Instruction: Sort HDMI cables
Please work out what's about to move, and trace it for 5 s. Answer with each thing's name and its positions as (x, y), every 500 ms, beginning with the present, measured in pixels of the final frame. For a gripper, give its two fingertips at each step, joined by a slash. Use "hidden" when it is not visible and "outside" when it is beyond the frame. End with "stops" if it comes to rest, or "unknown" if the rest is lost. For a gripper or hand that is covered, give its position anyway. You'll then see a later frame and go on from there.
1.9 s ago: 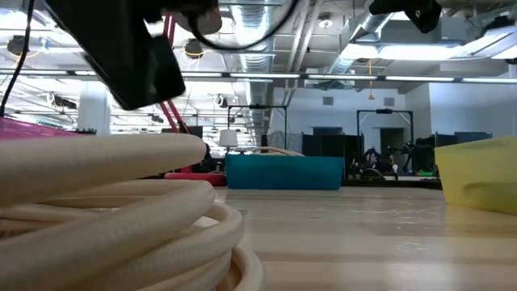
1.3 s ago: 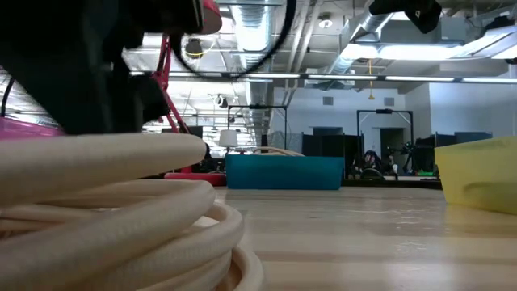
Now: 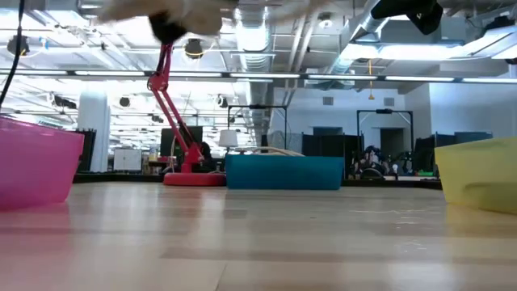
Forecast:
coiled white cable: (198, 6) (222, 40) (246, 74) (271, 107) (273, 128) (272, 139) (272, 145) (272, 150) stops
robot's left gripper: (234, 13)/(234, 10) (252, 2)/(252, 1) (257, 51)/(257, 50) (259, 109)/(259, 109) (258, 130)/(258, 130) (257, 130)/(260, 129) (260, 109)/(265, 106) (266, 27)/(269, 21) outside outside outside
robot's right gripper: (373, 14)/(373, 14) (373, 15)/(373, 15) (368, 23)/(368, 23) (363, 38)/(363, 38) (365, 46)/(365, 46) (366, 47)/(366, 47) (366, 47)/(366, 47) (361, 38)/(361, 38) outside outside outside

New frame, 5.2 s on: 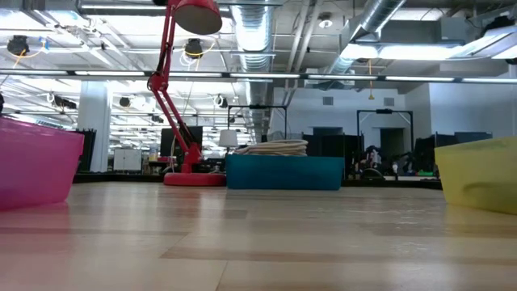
robot's left gripper: outside outside outside outside (142, 47)/(142, 47) (143, 56)/(143, 56) (148, 71)/(148, 70) (150, 81)/(150, 81) stops
robot's right gripper: outside outside outside outside (425, 24)/(425, 24) (407, 68)/(407, 68) (401, 74)/(401, 74) stops

